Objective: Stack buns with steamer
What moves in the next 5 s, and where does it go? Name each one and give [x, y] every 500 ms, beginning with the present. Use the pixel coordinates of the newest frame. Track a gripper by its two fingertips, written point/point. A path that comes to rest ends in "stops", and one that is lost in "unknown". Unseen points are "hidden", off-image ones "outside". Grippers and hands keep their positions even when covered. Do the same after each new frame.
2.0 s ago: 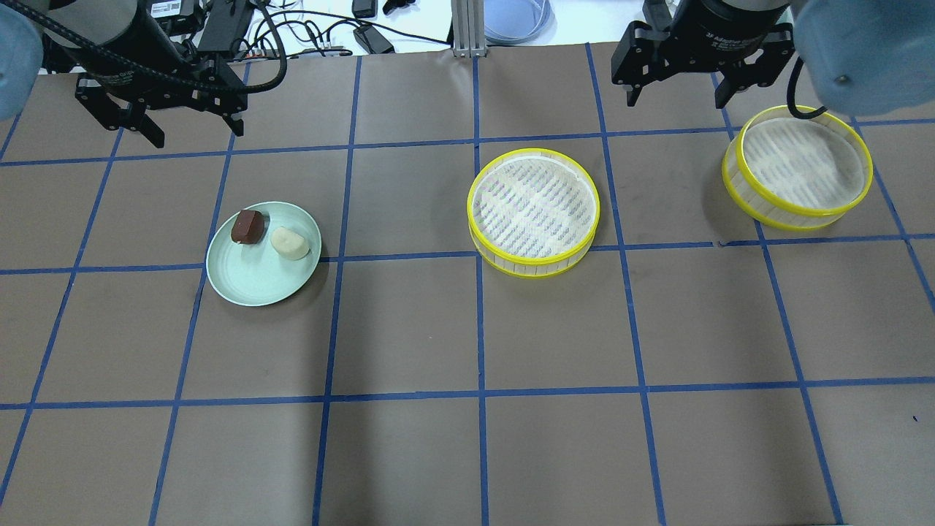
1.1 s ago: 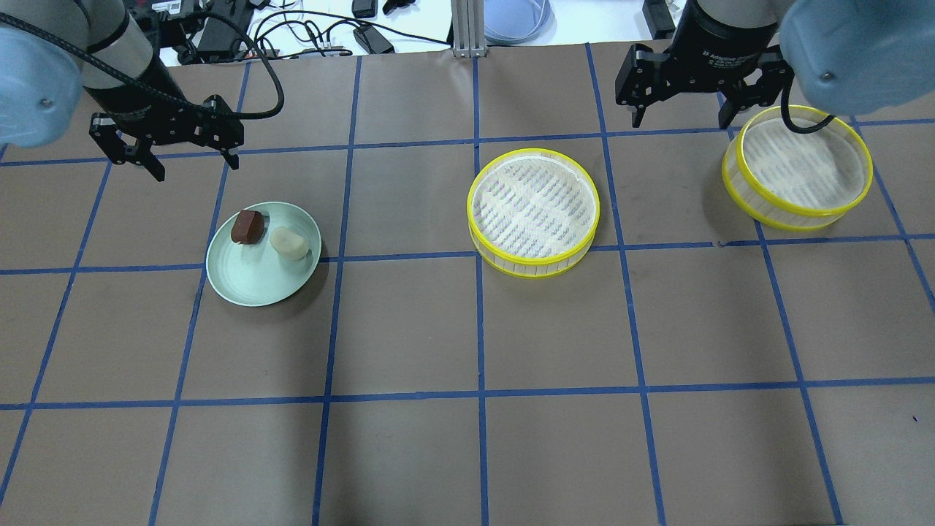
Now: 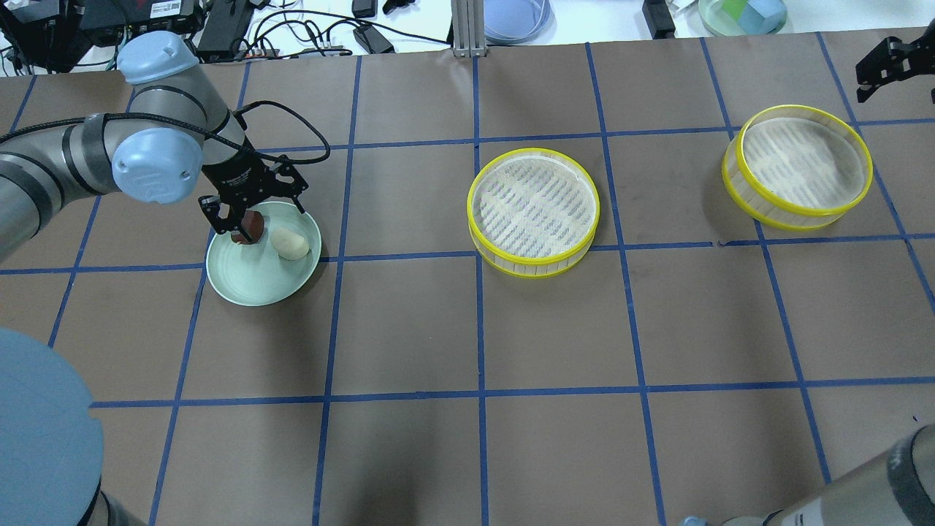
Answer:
white bun: [291, 243] [292, 243] [294, 244] [311, 206] [367, 160] [460, 167] [492, 195] [492, 212] stops
yellow-rimmed steamer basket: [798, 167] [798, 167] [798, 167] [798, 167] [798, 169] [800, 175] [804, 171] [812, 161] [788, 138] [685, 117] [592, 131]
robot's left gripper: [247, 234]/[295, 208] [256, 240]/[299, 216] [275, 244]/[294, 234] [275, 197]/[279, 194] [355, 146]/[360, 143] [459, 151]/[463, 149] [490, 197]/[498, 192] [481, 205]/[511, 182] [451, 169]/[498, 136] [304, 127]/[358, 108] [213, 150]/[267, 149]
robot's right gripper: [860, 97]/[929, 100] [871, 128]/[931, 123] [848, 151]/[899, 143] [841, 160]/[881, 153] [845, 163]/[873, 158] [856, 163]/[861, 162] [860, 159]/[865, 159] [879, 149]/[884, 148] [864, 129]/[869, 129] [769, 110]/[774, 111] [639, 132]/[645, 133]

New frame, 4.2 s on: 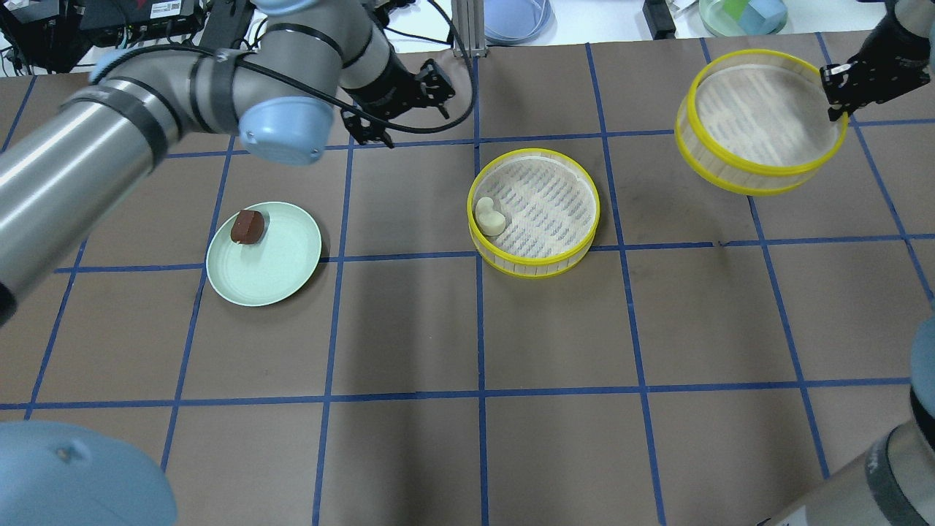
brown bun: [248, 226] [248, 226] [248, 226] [248, 226] [248, 226] [248, 226] [244, 216] [237, 200] [235, 195] [268, 172] [303, 151]
yellow-rimmed steamer basket: [761, 121] [631, 115] [571, 147] [543, 170] [541, 178] [540, 179] [536, 184] [535, 191] stops
robot's left gripper: [397, 142]/[447, 115] [253, 128]/[307, 116] [203, 166]/[255, 171] [213, 197]/[259, 208] [219, 210]/[261, 218] [233, 222]/[253, 226] [235, 213]/[242, 213] [229, 196]/[235, 196] [228, 190]/[233, 190] [229, 179]/[233, 179] [315, 139]/[319, 137]
robot's right gripper: [836, 118]/[841, 118] [710, 112]/[716, 113] [618, 153]/[623, 154] [608, 177]/[614, 178] [606, 185]/[611, 186] [605, 186]/[610, 187] [598, 191]/[603, 192] [599, 202]/[604, 203] [592, 198]/[614, 203] [584, 155]/[643, 168] [614, 133]/[689, 141]

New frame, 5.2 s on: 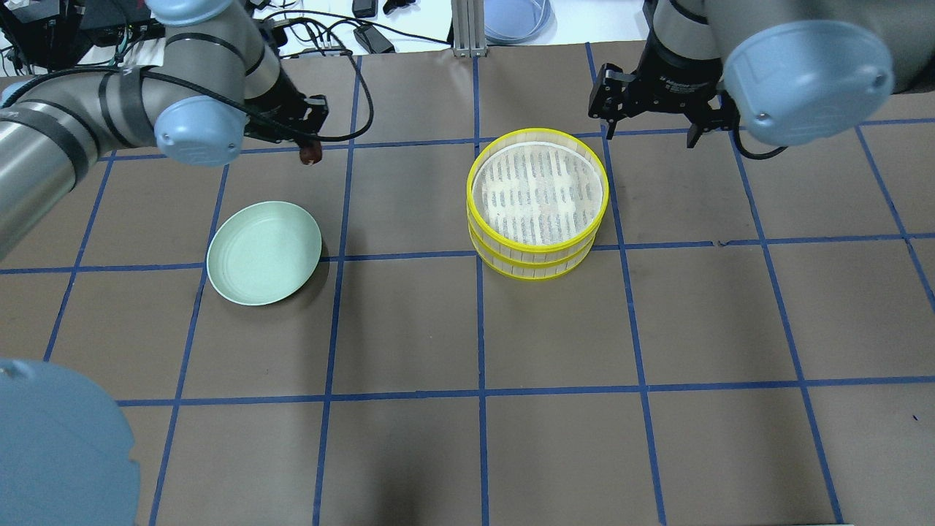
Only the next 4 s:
brown bun: [310, 149] [456, 139] [483, 177] [508, 183] [533, 189] [545, 191] stops
robot's left gripper: [363, 129]/[367, 127] [454, 134]/[458, 131] [476, 176]/[485, 169] [470, 188]/[507, 155] [418, 151]/[467, 117] [294, 117]/[349, 94] [186, 143]/[253, 133] [157, 162]/[233, 149] [169, 169]/[244, 157]

